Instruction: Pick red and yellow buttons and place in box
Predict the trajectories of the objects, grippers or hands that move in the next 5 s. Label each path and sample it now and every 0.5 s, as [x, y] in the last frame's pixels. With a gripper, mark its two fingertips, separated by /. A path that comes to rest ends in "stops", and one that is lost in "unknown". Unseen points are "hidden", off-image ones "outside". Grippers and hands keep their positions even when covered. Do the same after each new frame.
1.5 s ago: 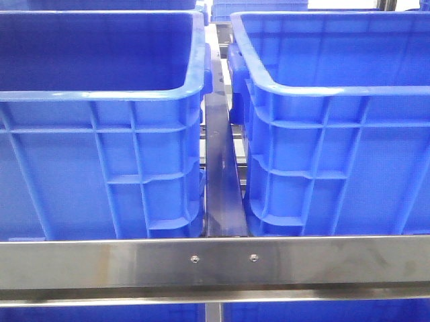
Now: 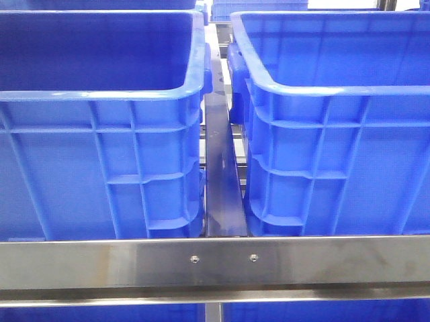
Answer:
yellow push button: hidden hidden hidden hidden hidden hidden [36, 32] [167, 7] [192, 10] [202, 11] [202, 11]
left gripper: outside outside outside outside outside outside [40, 40]/[52, 24] [161, 13]/[176, 0] [180, 21]/[198, 0] [188, 23]/[207, 0] [188, 23]/[207, 0]

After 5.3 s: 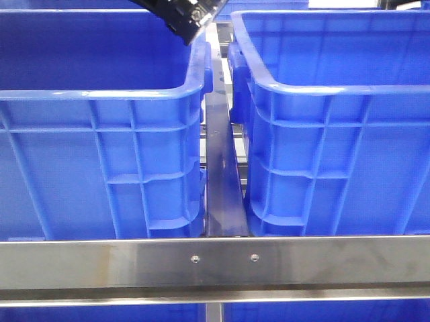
yellow push button: [202, 11] [202, 11] [202, 11] [200, 11] [212, 7] [334, 4] [389, 26] [360, 65] [343, 97] [344, 101] [344, 104]
left gripper: [188, 23]/[207, 0] [188, 23]/[207, 0] [188, 23]/[207, 0] [183, 35]/[214, 0] [179, 40]/[219, 0] stops
right gripper: outside [262, 5]/[262, 0] [232, 0]/[232, 0] [230, 0]/[230, 0] [239, 0]/[239, 0] outside [400, 3]/[413, 4] [353, 38]/[376, 42] [329, 72]/[354, 76] [322, 75]/[357, 80] [329, 64]/[362, 68]

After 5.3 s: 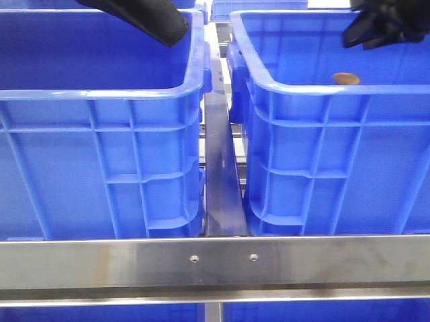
red push button: hidden hidden hidden hidden hidden hidden hidden hidden [101, 32] [161, 19] [201, 12]
left gripper: [180, 39]/[219, 0] [176, 42]/[215, 0] [165, 35]/[205, 2] [103, 37]/[142, 6] [38, 57]/[60, 11] [34, 97]/[60, 68] [30, 138]/[60, 124] [39, 135]/[55, 124] [83, 78]/[96, 64] [175, 25]/[188, 11] [218, 14]/[231, 0]

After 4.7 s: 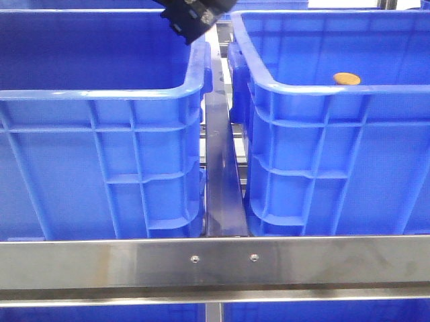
red push button: [202, 11] [201, 13] [201, 15] [201, 15] [201, 15] [214, 13] [279, 6] [391, 24] [413, 42] [411, 68] [402, 91]
left gripper: [216, 13]/[230, 0] [219, 14]/[233, 0] [221, 15]/[235, 0] [222, 15]/[236, 0] [222, 15]/[236, 0] [219, 17]/[236, 0] [208, 26]/[240, 0] [202, 32]/[243, 0] [202, 29]/[243, 0] stops
right gripper: outside outside [258, 18]/[258, 0] [252, 15]/[252, 0] [246, 9]/[246, 0] [243, 2]/[243, 0] outside [418, 8]/[417, 0] [420, 18]/[426, 19] [405, 45]/[423, 50] [392, 69]/[416, 74]

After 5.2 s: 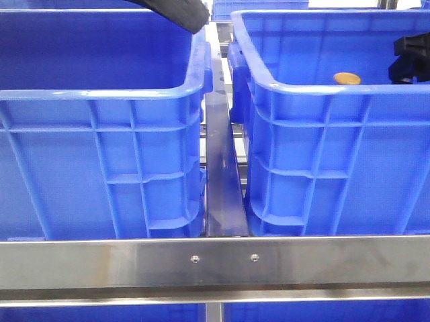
right gripper: [390, 75]/[415, 79] [383, 60]/[419, 66] outside outside outside outside outside outside outside outside outside

